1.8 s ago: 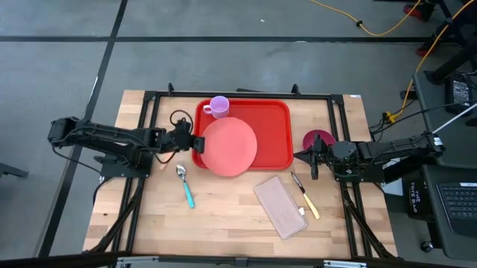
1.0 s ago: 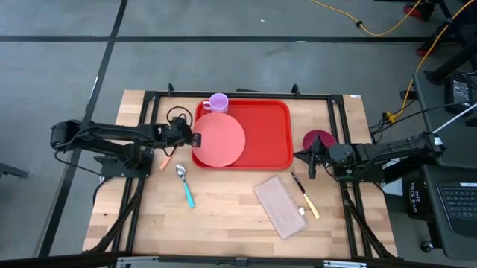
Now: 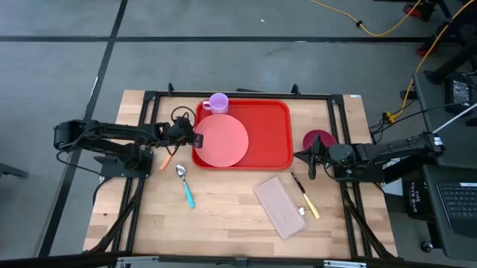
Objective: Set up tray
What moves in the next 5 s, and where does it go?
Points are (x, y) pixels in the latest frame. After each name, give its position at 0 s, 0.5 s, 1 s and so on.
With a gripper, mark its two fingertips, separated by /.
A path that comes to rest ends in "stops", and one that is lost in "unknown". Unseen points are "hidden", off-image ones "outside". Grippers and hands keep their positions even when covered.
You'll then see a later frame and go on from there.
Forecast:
robot's left gripper: (196, 136)/(197, 136) (197, 138)/(199, 140) (208, 133)/(210, 136) (221, 136)/(222, 138) stops
robot's right gripper: (294, 155)/(294, 154) (292, 152)/(292, 151) (292, 152)/(292, 151) (295, 144)/(295, 144) (315, 133)/(316, 133) (331, 134)/(331, 134) (331, 135)/(332, 135) (331, 132)/(333, 131) (329, 130)/(334, 128) (326, 136)/(333, 133) (326, 139)/(333, 136)

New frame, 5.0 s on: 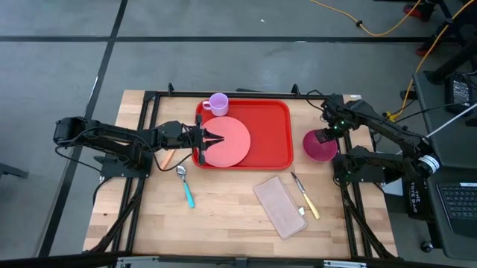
magenta bowl: (320, 145) (320, 145) (318, 144) (313, 136) (310, 129) (306, 128) (300, 135) (293, 140) (288, 142) (281, 146) (276, 146)
robot's left gripper: (224, 138)/(224, 139) (224, 138)/(224, 139) (224, 138)/(224, 139) (224, 138)/(224, 139) (224, 137)/(224, 138) (237, 138)/(237, 142) (255, 149)/(254, 153) (268, 152)/(266, 156) (272, 154)/(269, 157) (267, 154)/(265, 157) (262, 154)/(259, 157)
robot's right gripper: (326, 139)/(333, 136) (326, 141)/(333, 138) (327, 142)/(331, 141) (328, 132)/(328, 132) (325, 123)/(325, 123) (320, 123)/(321, 123) (313, 130)/(313, 130) (306, 132)/(306, 132) (301, 133)/(301, 133) (292, 134)/(292, 134) (287, 134)/(288, 134)

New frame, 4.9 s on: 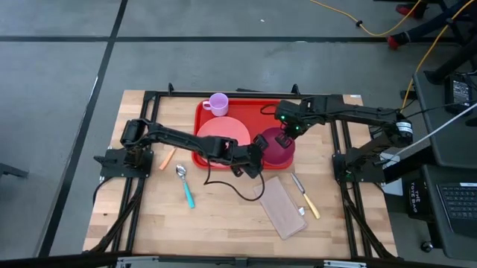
magenta bowl: (277, 146) (273, 147) (270, 149) (264, 149) (245, 143) (229, 135) (223, 132) stops
robot's left gripper: (263, 153)/(260, 156) (261, 159)/(260, 160) (259, 162)/(259, 162) (253, 162)/(253, 162) (236, 160)/(236, 160) (223, 152)/(223, 152) (217, 147)/(217, 147) (218, 148)/(218, 148) (219, 150)/(219, 150) (221, 150)/(220, 153) (226, 145)/(224, 151)
robot's right gripper: (288, 135)/(288, 134) (285, 135)/(286, 135) (285, 137)/(287, 133) (283, 122)/(285, 118) (279, 125)/(279, 125) (272, 141)/(272, 141) (272, 145)/(272, 144) stops

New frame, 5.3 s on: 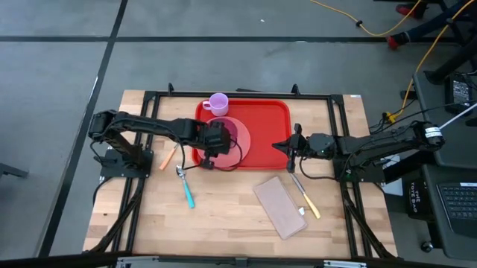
robot's left gripper: (222, 146)/(221, 149) (220, 157)/(220, 157) (228, 167)/(228, 167) (228, 175)/(228, 175) (224, 187)/(224, 187) (223, 191)/(222, 191) (223, 191)/(223, 191) (223, 189)/(223, 189) stops
robot's right gripper: (272, 146)/(272, 145) (274, 158)/(274, 157) (287, 179)/(287, 179) (296, 199)/(296, 199) (302, 228)/(302, 228) (311, 237)/(311, 236) (313, 233)/(310, 227) (313, 227)/(309, 216) (310, 223)/(304, 214) (306, 223)/(300, 215) (303, 223)/(298, 217)

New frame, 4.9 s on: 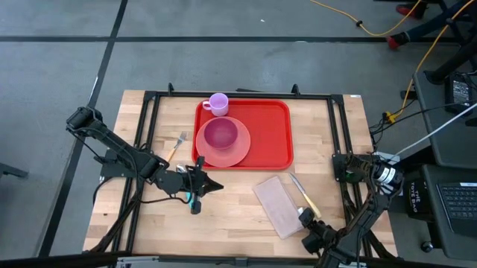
pale pink cloth napkin: (279, 207) (276, 207) (270, 201) (269, 200) (268, 200) (267, 199) (265, 198) (264, 198) (263, 199) (262, 199) (260, 189)
robot's right gripper: (304, 223)/(299, 216) (298, 226)/(293, 220) (290, 223)/(286, 217) (289, 223)/(284, 217) (287, 222)/(281, 217) (284, 220)/(279, 215) (282, 219)/(280, 218) (278, 222)/(278, 222) (278, 224)/(278, 223) (273, 207)/(273, 206) (270, 188)/(270, 187)

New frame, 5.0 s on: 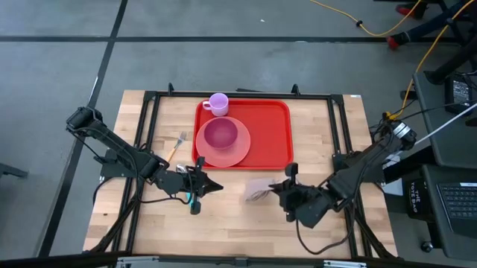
pale pink cloth napkin: (260, 189) (262, 165) (265, 140) (265, 132) (266, 123) (268, 115) (268, 107) (271, 107) (271, 116) (271, 121) (271, 126)
robot's left gripper: (223, 188)/(223, 188) (223, 188)/(223, 188) (221, 182)/(221, 183) (202, 148)/(202, 148) (199, 145)/(199, 145) stops
robot's right gripper: (270, 188)/(270, 187) (272, 160)/(272, 159) (275, 133)/(275, 132) (275, 124)/(276, 123) (275, 115)/(275, 114) (276, 107)/(277, 106) (277, 98)/(277, 97) (279, 92)/(279, 92) (282, 115)/(282, 115) (279, 126)/(279, 125) (281, 136)/(281, 135)

